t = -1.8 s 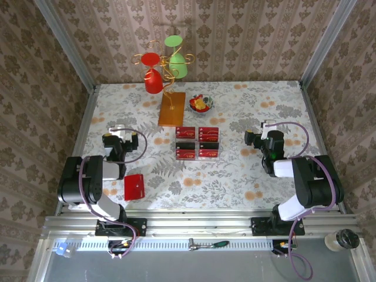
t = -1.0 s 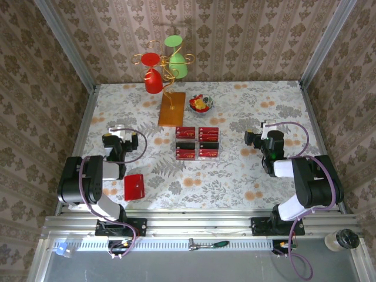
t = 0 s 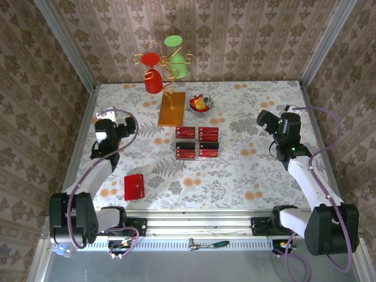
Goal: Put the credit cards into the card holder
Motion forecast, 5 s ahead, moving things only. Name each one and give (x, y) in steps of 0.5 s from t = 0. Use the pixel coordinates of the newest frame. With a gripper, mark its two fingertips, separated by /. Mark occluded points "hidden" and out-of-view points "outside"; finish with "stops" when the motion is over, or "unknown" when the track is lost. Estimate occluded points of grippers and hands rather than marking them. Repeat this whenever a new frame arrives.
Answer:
clear stand with red and black cards: (197, 143) (197, 143) (197, 143) (197, 143) (203, 141) (209, 138) (217, 135) stops
robot's left gripper: (107, 121)/(128, 117) (146, 144)/(164, 141) (145, 152)/(164, 149) (148, 150)/(167, 147) (152, 148)/(171, 146) (164, 141)/(183, 140) (172, 135)/(190, 134) (149, 133)/(168, 128) (122, 141)/(140, 131) (117, 145)/(135, 134) (119, 146)/(136, 135)
robot's right gripper: (265, 113)/(283, 123) (223, 157)/(242, 157) (218, 165)/(236, 162) (218, 163)/(236, 160) (221, 159)/(240, 157) (231, 153)/(249, 153) (234, 151)/(252, 153) (222, 151)/(241, 151) (172, 173)/(183, 173) (145, 183)/(153, 184) (142, 185)/(150, 186)

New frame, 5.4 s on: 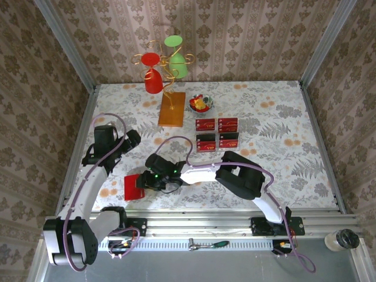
red card holder wallet: (134, 187) (131, 187) (154, 166) (180, 144) (191, 138) (189, 139) (188, 138) (188, 137) (189, 136) (188, 138) (185, 141)
robot's left gripper: (119, 147)/(135, 136) (119, 146)/(135, 135) (122, 146)/(138, 136) (147, 141)/(163, 135) (169, 127)/(183, 121) (178, 124)/(188, 120) (181, 126)/(189, 122) (183, 125)/(188, 122) (184, 123)/(186, 122) (185, 126)/(186, 126) (181, 128)/(182, 128)
robot's right gripper: (138, 186)/(145, 187) (137, 187)/(141, 188) (154, 177)/(154, 177) (192, 142)/(192, 142) (200, 141)/(200, 141) (198, 141)/(198, 141) (197, 139)/(197, 139) (198, 139)/(198, 139) (197, 139)/(197, 139) (200, 138)/(205, 142) (192, 141)/(204, 141)

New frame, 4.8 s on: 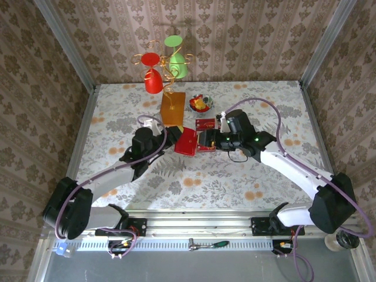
red card holder wallet: (186, 141) (185, 142) (185, 141) (186, 139) (187, 133) (188, 130) (188, 130) (189, 129) stops
robot's left gripper: (181, 128)/(182, 128) (182, 128)/(182, 128) (181, 130)/(182, 130) (181, 126)/(181, 125) (181, 120)/(181, 119) (181, 118)/(181, 117) stops
robot's right gripper: (199, 140)/(210, 142) (185, 142)/(199, 141) (206, 150)/(215, 150) (208, 147)/(220, 149) (197, 136)/(204, 139) (198, 130)/(202, 133) (197, 131)/(200, 134) stops

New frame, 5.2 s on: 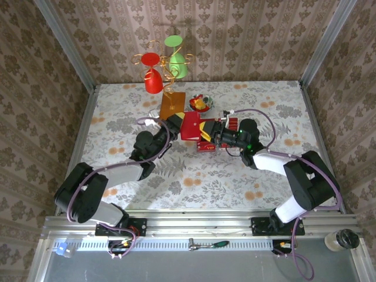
red card holder wallet: (190, 126) (192, 120) (192, 119) (192, 118) (193, 118) (193, 127) (196, 139) (195, 146) (194, 154) (194, 161) (195, 167)
robot's left gripper: (183, 115)/(183, 114) (185, 109)/(185, 109) (185, 108)/(185, 108) (184, 106)/(184, 106) (184, 108)/(183, 105) (173, 125)/(173, 118) (167, 119)/(183, 114) (178, 128)/(199, 134) (166, 144)/(187, 151) (165, 153)/(185, 159) (164, 159)/(183, 165)
robot's right gripper: (198, 127)/(199, 131) (199, 125)/(199, 125) (199, 122)/(199, 126) (198, 120)/(197, 123) (198, 121)/(198, 121) (201, 129)/(201, 130) (204, 141)/(204, 141) (203, 144)/(203, 144) (205, 150)/(205, 150) (205, 161)/(205, 161) (207, 166)/(208, 167)

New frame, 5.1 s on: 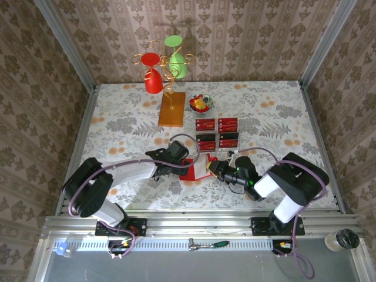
robot's right gripper: (207, 165)/(209, 168) (216, 162)/(221, 166) (212, 162)/(215, 164) (211, 160)/(214, 161) (217, 165)/(220, 166) (216, 163)/(220, 164) (211, 155)/(214, 156) (206, 150)/(209, 151) (205, 148)/(208, 148) (198, 156)/(202, 157) (201, 163)/(202, 163)

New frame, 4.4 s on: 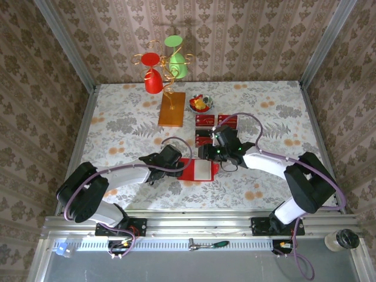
robot's left gripper: (158, 161)/(178, 166) (157, 163)/(177, 167) (167, 149)/(187, 152) (181, 155)/(200, 155) (187, 159)/(206, 160) (184, 162)/(203, 164) (181, 165)/(200, 166) (178, 167)/(197, 170) (178, 167)/(197, 171) (178, 167)/(197, 171) (178, 164)/(197, 169)
robot's right gripper: (199, 153)/(205, 154) (201, 163)/(202, 163) (206, 161)/(208, 161) (220, 157)/(224, 158) (220, 159)/(225, 160) (219, 158)/(222, 159) (207, 158)/(209, 159) (205, 162)/(207, 162) (206, 162)/(207, 162) (203, 162)/(204, 163) (203, 162)/(204, 163)

